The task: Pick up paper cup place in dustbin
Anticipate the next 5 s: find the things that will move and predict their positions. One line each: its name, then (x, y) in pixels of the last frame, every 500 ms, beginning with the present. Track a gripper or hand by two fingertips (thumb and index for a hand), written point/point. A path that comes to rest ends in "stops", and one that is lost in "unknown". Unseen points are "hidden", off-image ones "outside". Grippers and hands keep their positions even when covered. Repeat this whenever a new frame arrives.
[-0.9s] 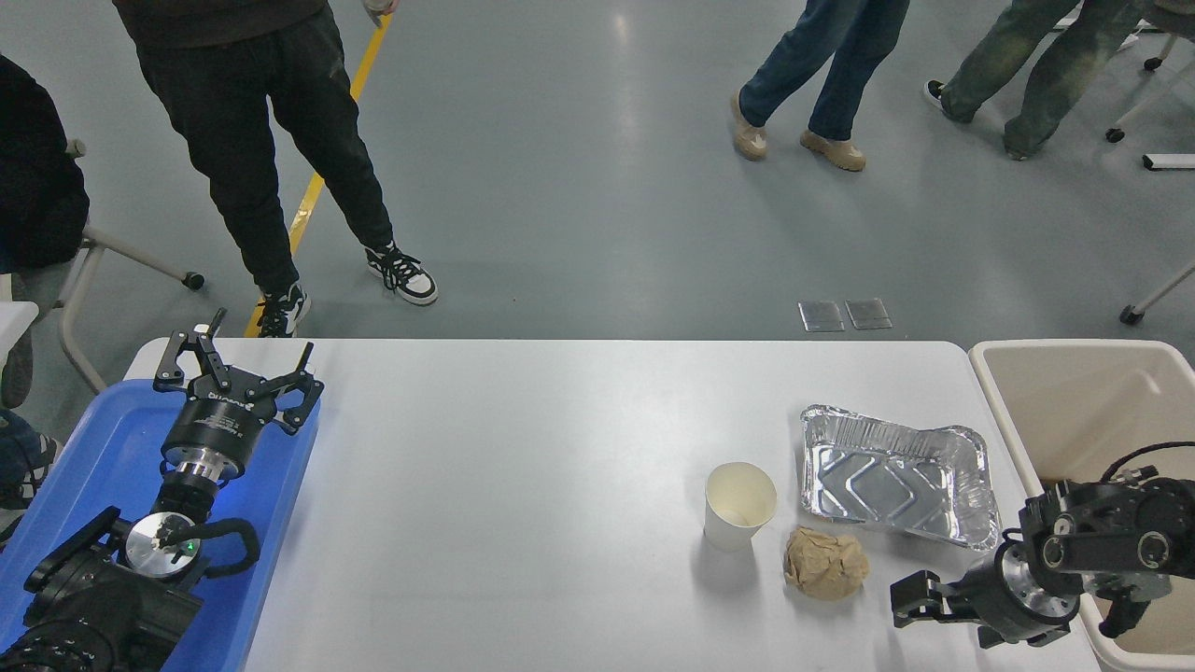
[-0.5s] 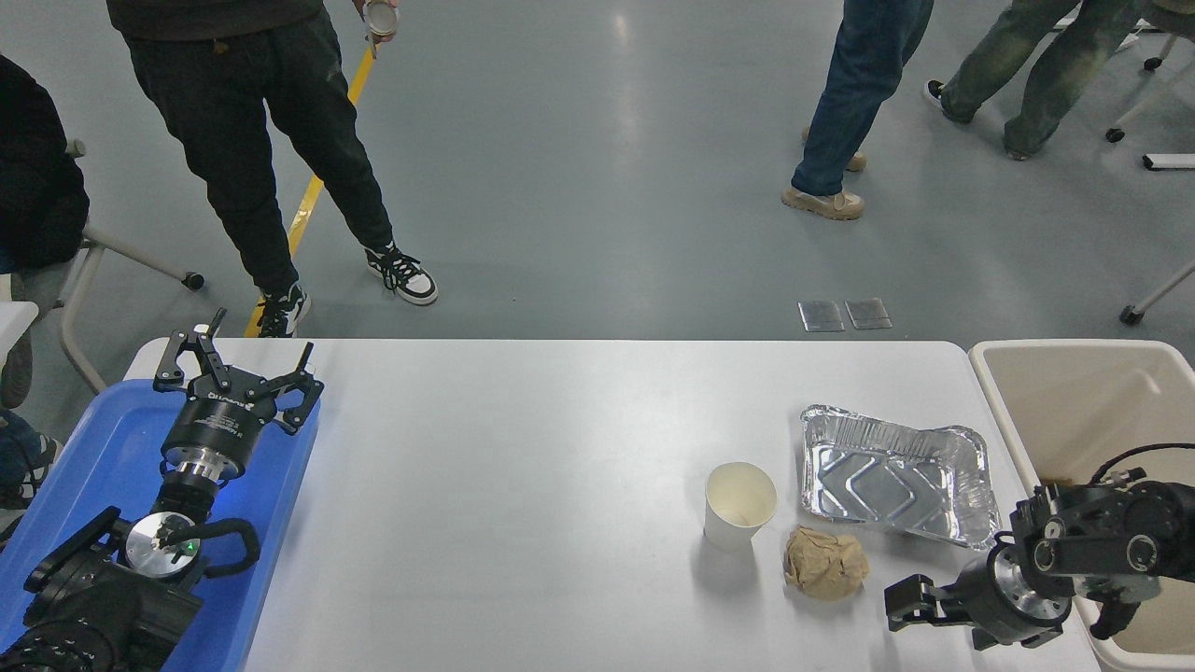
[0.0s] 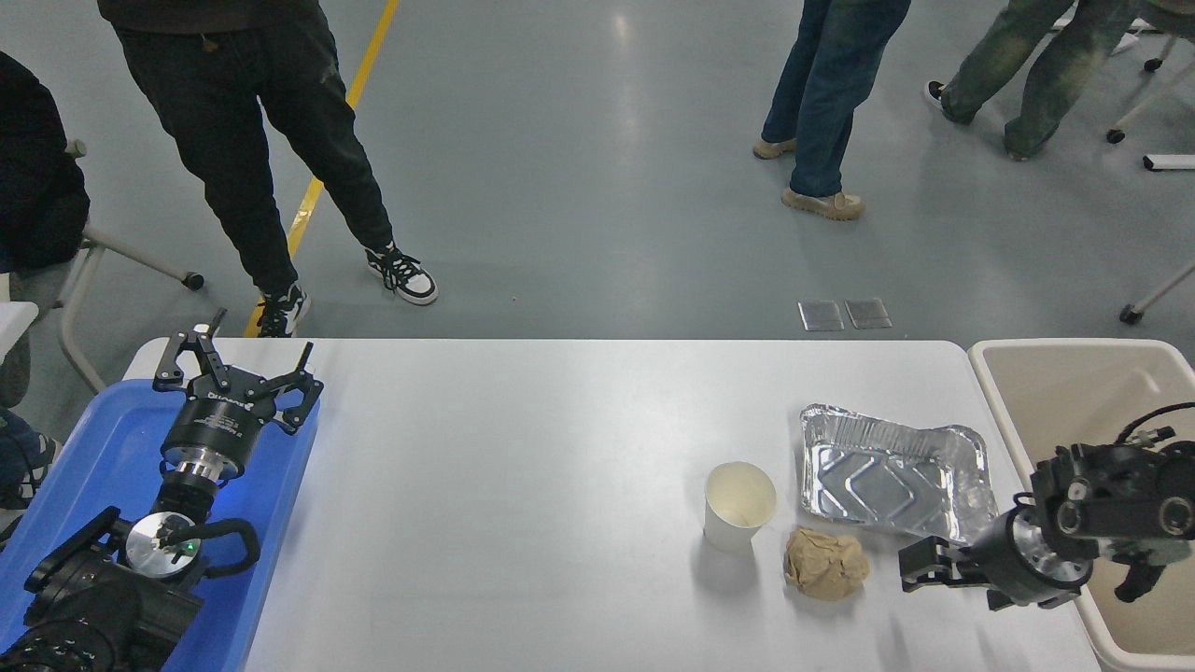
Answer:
white paper cup: (739, 506) (739, 506) (739, 506) (739, 506) (739, 506) (739, 506) (739, 506) (739, 506) (749, 494) (777, 458) (833, 395)
robot's right gripper: (913, 593)/(993, 612) (1000, 484)/(1097, 499) (1045, 365)/(1165, 363) (1048, 342)/(1171, 335) (990, 384)/(1089, 380) (840, 430)/(919, 420) (762, 473)/(835, 466) (771, 496)/(808, 494) (788, 503)/(788, 503) (797, 483)/(797, 483) (871, 389)/(871, 389)

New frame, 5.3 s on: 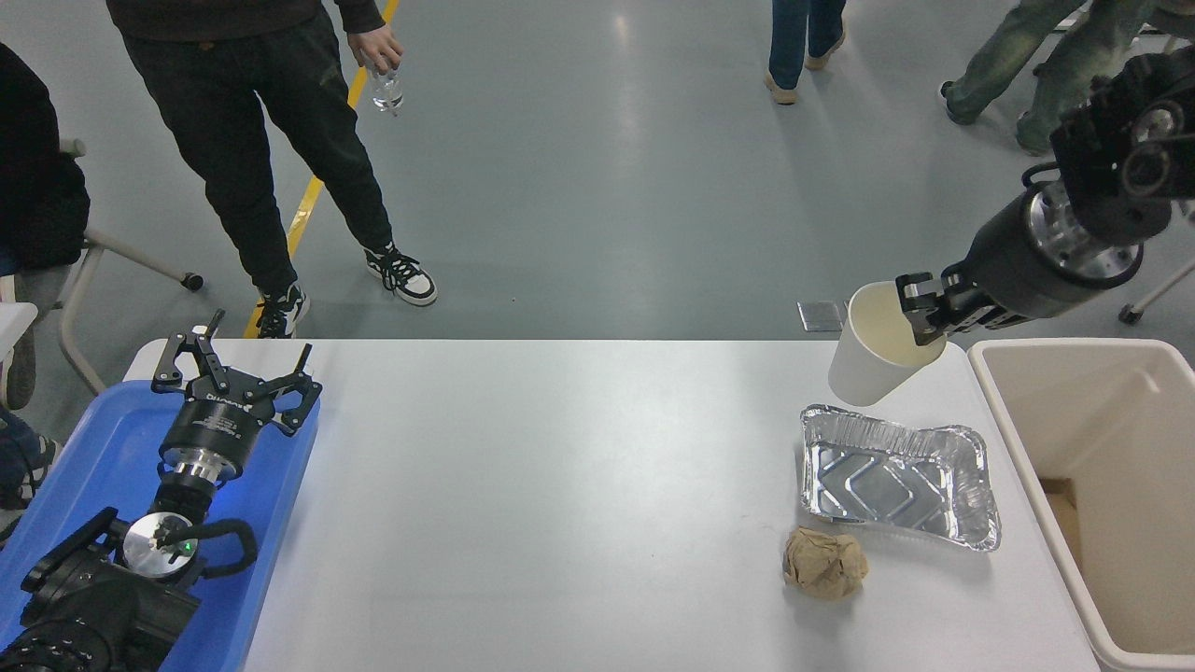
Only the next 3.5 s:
white paper cup: (883, 343) (1057, 303) (1188, 336) (1170, 428) (1145, 489) hidden hidden hidden
clear bottle: (385, 84) (350, 99) (356, 81) (351, 83) (352, 86) (351, 88) stops
human hand: (375, 71)/(398, 65) (342, 73)/(364, 84) (348, 61)/(369, 65) (345, 57)/(364, 62) (345, 60)/(366, 66) (345, 60)/(365, 68) (341, 64)/(361, 71) (336, 67)/(357, 75)
robot's right gripper: (924, 343)/(924, 343) (1119, 299)/(1119, 299) outside outside (1170, 500)/outside (1139, 461)/outside (1039, 331)/(1136, 347) (889, 377)/(985, 370)

